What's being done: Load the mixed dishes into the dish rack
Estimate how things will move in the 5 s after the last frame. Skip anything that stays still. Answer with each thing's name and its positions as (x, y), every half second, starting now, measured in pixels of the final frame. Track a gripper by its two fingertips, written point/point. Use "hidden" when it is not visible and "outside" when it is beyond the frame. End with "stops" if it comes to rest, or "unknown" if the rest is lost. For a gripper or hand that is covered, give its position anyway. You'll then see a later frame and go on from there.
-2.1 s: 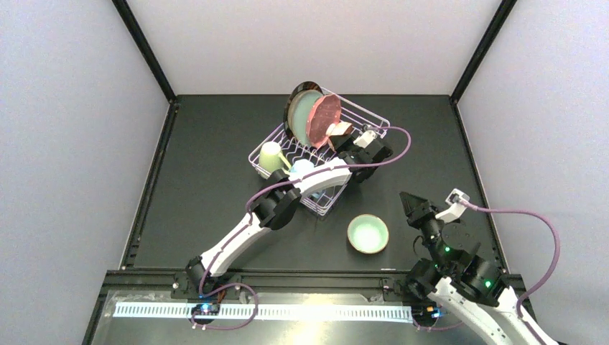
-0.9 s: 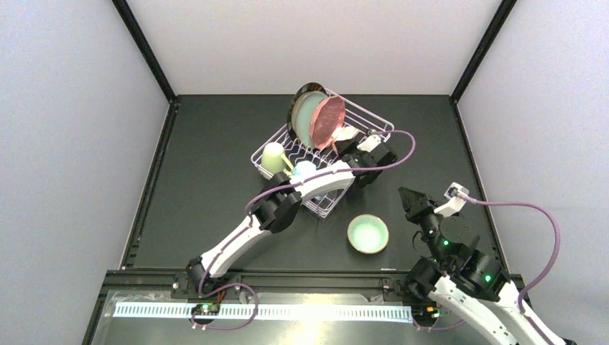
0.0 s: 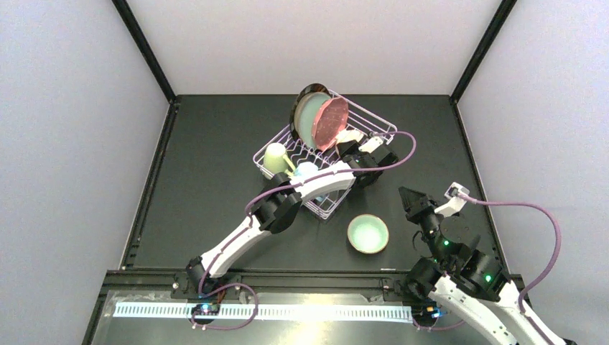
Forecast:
white bowl with orange pattern: (349, 143) (351, 143) (352, 142) (354, 143) hidden hidden (360, 152) stops
left gripper: (339, 145)/(344, 141) (339, 145)/(346, 140) (338, 145)/(349, 138) (337, 147)/(351, 140) (336, 147)/(353, 140) (335, 146)/(355, 139) (331, 154)/(354, 155) (344, 210)/(362, 205) (357, 249)/(369, 235) (356, 254)/(366, 238) (353, 252)/(363, 238)
right gripper: (399, 189)/(402, 187) (394, 187)/(398, 185) (391, 184)/(395, 181) (393, 182)/(397, 179) (395, 178)/(399, 175) (397, 173)/(402, 170) (395, 189)/(399, 185) (392, 208)/(395, 203) (396, 210)/(399, 205) (398, 205)/(400, 200) (396, 201)/(398, 197)

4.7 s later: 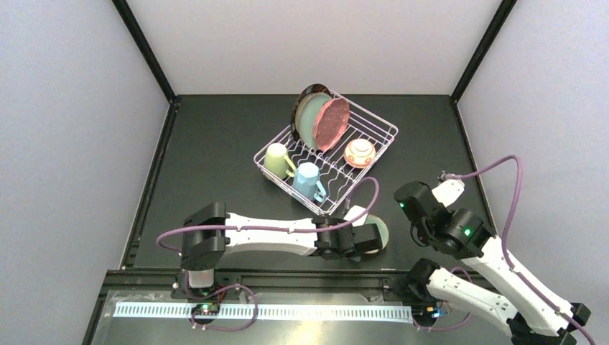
pale green floral bowl: (367, 233) (367, 233) (367, 233) (372, 237) (376, 240) hidden hidden (342, 122) (337, 112) (345, 127) (347, 134)
left gripper: (354, 254)/(364, 238) (353, 250)/(362, 238) (354, 248)/(360, 241) (357, 247)/(363, 241) (361, 247)/(366, 241) (354, 215)/(359, 210) (344, 175)/(350, 171) (329, 122)/(334, 119) (326, 112)/(331, 108) (335, 124)/(340, 121) (338, 132)/(344, 129)
right gripper: (397, 203)/(400, 198) (395, 200)/(398, 195) (395, 199)/(398, 194) (397, 195)/(399, 191) (398, 191)/(401, 187) (412, 180)/(416, 176) (430, 166)/(433, 163) (424, 162)/(428, 160) (424, 165)/(428, 162) (429, 173)/(433, 170) (434, 179)/(438, 177)

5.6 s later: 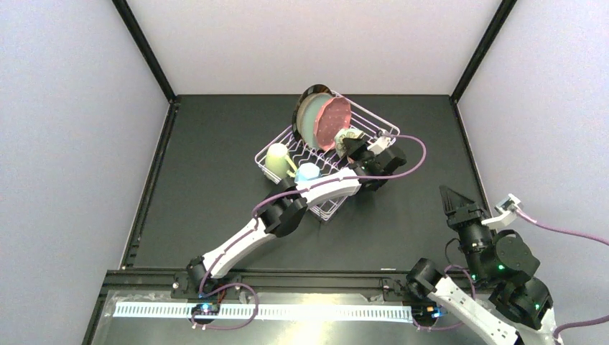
white wire dish rack: (327, 156) (328, 157) (333, 161) (339, 164) (343, 167) stops
dark-rimmed plate: (313, 114) (314, 115) (321, 119) (328, 122) (334, 125) stops
pale green plate: (319, 121) (320, 122) (327, 125) (334, 129) (339, 131) stops
pink dotted plate: (333, 124) (334, 125) (340, 129) (346, 133) (351, 136) stops
light green mug: (279, 160) (279, 160) (284, 163) (288, 165) (292, 168) stops
light blue mug: (308, 181) (309, 182) (313, 186) (317, 189) (319, 192) stops
pale green floral bowl: (349, 143) (351, 145) (357, 150) (364, 154) (369, 158) (373, 159) stops
left gripper: (343, 141)/(348, 138) (343, 143)/(348, 141) (349, 149)/(354, 146) (355, 155)/(361, 151) (358, 160)/(367, 154) (358, 164)/(374, 156) (355, 165)/(373, 157) (348, 161)/(367, 155) (331, 167)/(348, 161) (291, 185)/(303, 176) (283, 192)/(289, 178)
right gripper: (440, 187)/(443, 185) (442, 187)/(446, 185) (442, 187)/(446, 185) (442, 187)/(446, 185) (440, 187)/(444, 185) (437, 188)/(440, 186) (428, 185)/(432, 182) (412, 175)/(416, 171) (387, 164)/(392, 159) (377, 122)/(382, 112) (382, 117)/(384, 105)

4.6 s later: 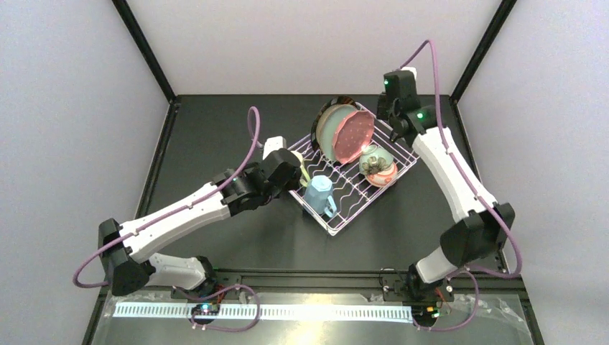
white wire dish rack: (344, 168) (344, 168) (344, 168) (344, 168) (344, 168) (343, 167) (343, 166) (339, 165) (336, 165) stops
dark-rimmed plate: (336, 126) (336, 126) (336, 126) (336, 126) (336, 126) (335, 125) (335, 124) (340, 125) (344, 126) (349, 127) (350, 128)
pale green plate: (341, 132) (341, 132) (341, 132) (341, 132) (341, 132) (340, 131) (340, 131) (344, 132) (349, 134) (352, 136) (354, 137)
pink dotted plate: (353, 136) (353, 136) (353, 136) (353, 136) (353, 136) (352, 136) (351, 135) (354, 139) (356, 143) (358, 147) (358, 148)
light green mug: (293, 169) (293, 169) (293, 169) (294, 169) (293, 168) (290, 163) (287, 159) (287, 152) (287, 144) (288, 138) (288, 137)
light blue mug: (320, 193) (320, 193) (320, 193) (320, 193) (319, 193) (312, 190) (306, 187) (300, 181) (293, 175) (287, 170) (286, 169)
white bowl with orange pattern: (382, 172) (382, 172) (382, 172) (382, 172) (381, 173) (377, 174) (374, 174) (370, 181) (365, 187) (361, 192) (359, 194)
pale green floral bowl: (376, 160) (376, 160) (376, 160) (376, 160) (375, 160) (373, 161) (370, 161) (367, 167) (364, 172) (361, 177) (360, 178)
left gripper: (284, 188)/(295, 178) (283, 193)/(287, 178) (285, 194)/(286, 181) (287, 195)/(285, 184) (289, 195)/(284, 186) (289, 194)/(285, 187) (288, 193)/(285, 188) (282, 184)/(280, 178) (276, 174)/(275, 168) (271, 165)/(270, 160) (270, 164)/(270, 158)
right gripper: (378, 112)/(383, 101) (383, 118)/(384, 106) (381, 122)/(382, 110) (379, 126)/(380, 115) (377, 129)/(378, 119) (377, 129)/(378, 121) (377, 130)/(378, 123) (379, 138)/(380, 131) (382, 146)/(383, 139) (383, 153)/(384, 146) (383, 156)/(384, 149)

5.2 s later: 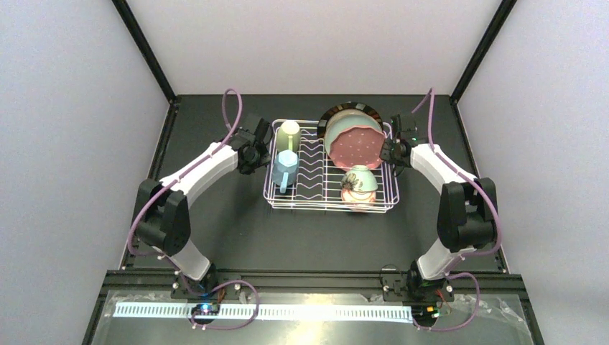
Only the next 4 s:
left gripper: (269, 163)/(269, 157) (269, 163)/(269, 158) (269, 164)/(269, 158) (269, 165)/(269, 158) (269, 167)/(269, 157) (266, 166)/(267, 155) (253, 159)/(259, 146) (236, 158)/(242, 141) (229, 157)/(226, 136)
right gripper: (383, 157)/(383, 151) (382, 156)/(383, 149) (382, 154)/(383, 147) (381, 154)/(382, 146) (379, 154)/(382, 143) (382, 148)/(384, 133) (389, 145)/(393, 129) (397, 152)/(401, 132) (405, 152)/(409, 132)

